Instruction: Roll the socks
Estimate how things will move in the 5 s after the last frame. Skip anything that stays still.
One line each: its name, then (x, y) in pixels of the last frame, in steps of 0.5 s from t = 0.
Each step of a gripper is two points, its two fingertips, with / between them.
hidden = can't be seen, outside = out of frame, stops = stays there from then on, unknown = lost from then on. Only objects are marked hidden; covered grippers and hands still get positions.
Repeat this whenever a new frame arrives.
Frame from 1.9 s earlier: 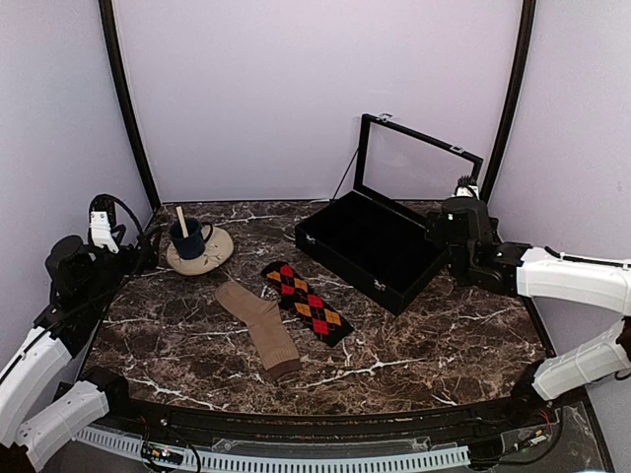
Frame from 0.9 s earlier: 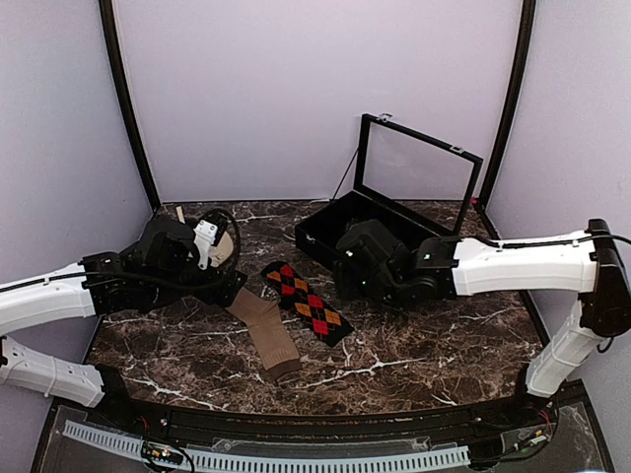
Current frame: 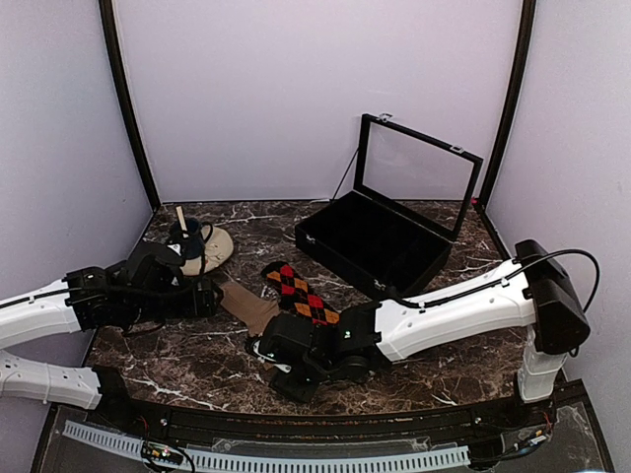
brown ribbed sock: (261, 326) (261, 326) (261, 326) (261, 326) (262, 328) (267, 341) (267, 346) (264, 344) (261, 340) (259, 334) (257, 323)
robot's left gripper: (187, 296)/(222, 293) (181, 303)/(214, 296) (178, 304)/(210, 296) (176, 303)/(208, 293) (175, 303)/(207, 292) (173, 306)/(205, 297) (174, 309)/(206, 300) (176, 308)/(207, 299) (177, 309)/(207, 301) (180, 314)/(210, 307) (192, 317)/(222, 313)
robot's right gripper: (276, 389)/(291, 363) (283, 385)/(291, 357) (286, 378)/(290, 352) (288, 374)/(288, 365) (290, 374)/(290, 374) (299, 386)/(299, 386) (279, 364)/(279, 364) (271, 337)/(271, 336) (260, 317)/(260, 316) (255, 308)/(256, 308) (258, 295)/(258, 295)

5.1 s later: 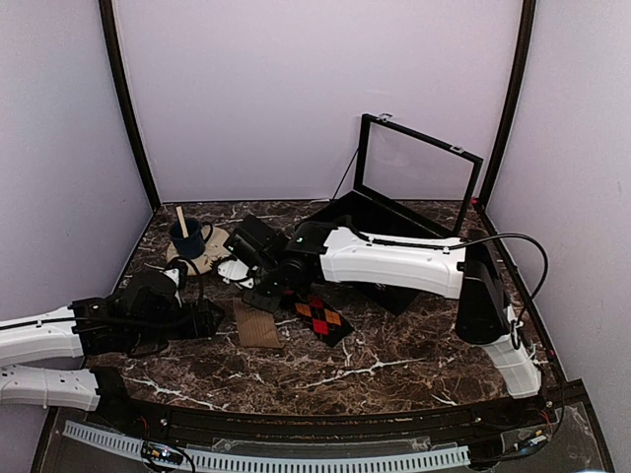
brown ribbed sock: (256, 320) (253, 314) (259, 321) hidden hidden hidden hidden (262, 345) (262, 345) (261, 348) (260, 350)
robot's left gripper: (195, 317)/(224, 313) (201, 316)/(231, 313) (198, 311)/(224, 302) (225, 306)/(245, 297) (245, 309)/(255, 305) (246, 313)/(255, 309) (243, 322)/(251, 319) (247, 326)/(253, 323) stops
robot's right gripper: (256, 289)/(256, 289) (255, 281)/(255, 281) (266, 303)/(266, 303) (268, 345)/(268, 344) (266, 365)/(266, 365) (270, 364)/(270, 364) (268, 361)/(268, 361) (265, 351)/(265, 351) (260, 318)/(260, 317) stops

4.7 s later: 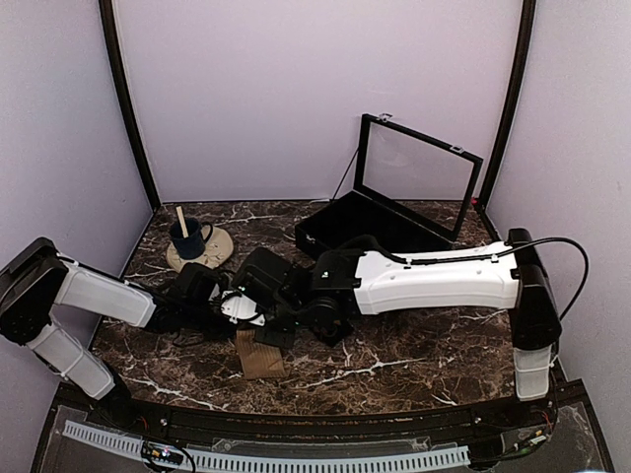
brown ribbed sock: (260, 350) (259, 350) (254, 350) (248, 350) (240, 348) (231, 345) stops
robot's left gripper: (247, 327)/(252, 324) (244, 328)/(250, 325) (235, 332)/(240, 328) (221, 333)/(229, 323) (208, 334)/(221, 315) (191, 331)/(205, 312) (188, 322)/(200, 304) (189, 336)/(204, 322) (194, 327)/(211, 317) (198, 329)/(215, 322) (203, 330)/(218, 324)
robot's right gripper: (260, 320)/(260, 319) (259, 317)/(259, 316) (255, 313)/(255, 313) (254, 320)/(254, 320) (244, 316)/(244, 316) (234, 313)/(234, 312) (223, 324)/(226, 312) (243, 329)/(249, 313) (262, 331)/(271, 315) stops

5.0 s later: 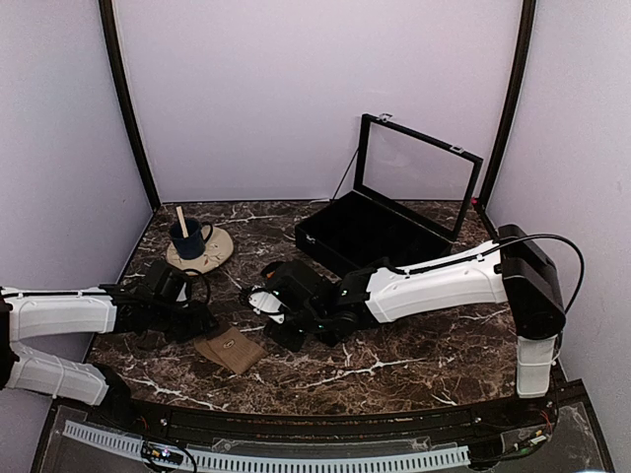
brown ribbed sock: (231, 349) (232, 349) (238, 346) (261, 333) (272, 312) (271, 317) stops
robot's left gripper: (202, 330)/(218, 324) (208, 331)/(216, 328) (219, 325)/(219, 325) (252, 306)/(253, 306) (266, 282)/(266, 282) (264, 292)/(268, 291) (257, 298)/(268, 298) (250, 300)/(265, 301) (247, 304)/(263, 305) (249, 305)/(263, 306) (256, 303)/(263, 304)
robot's right gripper: (267, 332)/(275, 317) (267, 333)/(276, 318) (270, 334)/(279, 319) (286, 327)/(297, 312) (296, 322)/(308, 308) (293, 315)/(305, 301) (296, 310)/(308, 297) stops

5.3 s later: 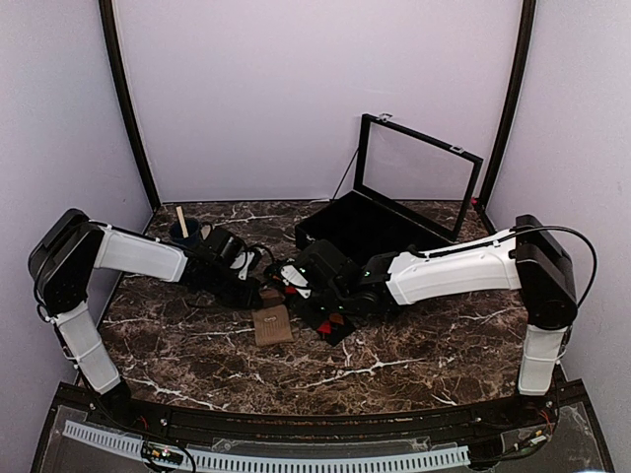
brown ribbed sock: (272, 319) (272, 309) (270, 313) (268, 325) (268, 325) (268, 324) (268, 324) (267, 323) (265, 319) (263, 315) (261, 312)
robot's left gripper: (261, 304)/(262, 304) (259, 288)/(260, 288) (256, 291)/(258, 291) (250, 302)/(256, 302) (244, 307)/(254, 308) (240, 312)/(252, 313) (244, 306)/(254, 307) (249, 308)/(251, 308) (248, 301)/(250, 302) (247, 297)/(248, 297) (239, 285)/(240, 285)

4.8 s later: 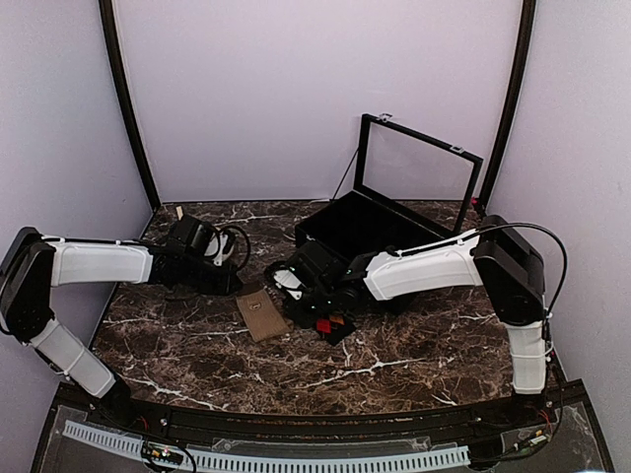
brown ribbed sock: (261, 312) (261, 311) (260, 310) (252, 288) (243, 310) (243, 318) stops
robot's left gripper: (240, 286)/(241, 286) (241, 281)/(242, 281) (242, 286)/(242, 286) (234, 265)/(234, 266) (224, 291)/(224, 291) (221, 296)/(221, 296) (221, 298)/(222, 298) (222, 295)/(223, 295) (219, 291)/(219, 291) stops
robot's right gripper: (286, 313)/(298, 301) (285, 316)/(296, 303) (290, 319)/(301, 307) (279, 307)/(291, 296) (262, 301)/(274, 291) (251, 323)/(262, 317) (251, 338)/(260, 333) (252, 338)/(262, 334) (252, 331)/(264, 327) (247, 325)/(252, 325) (247, 338)/(247, 338)

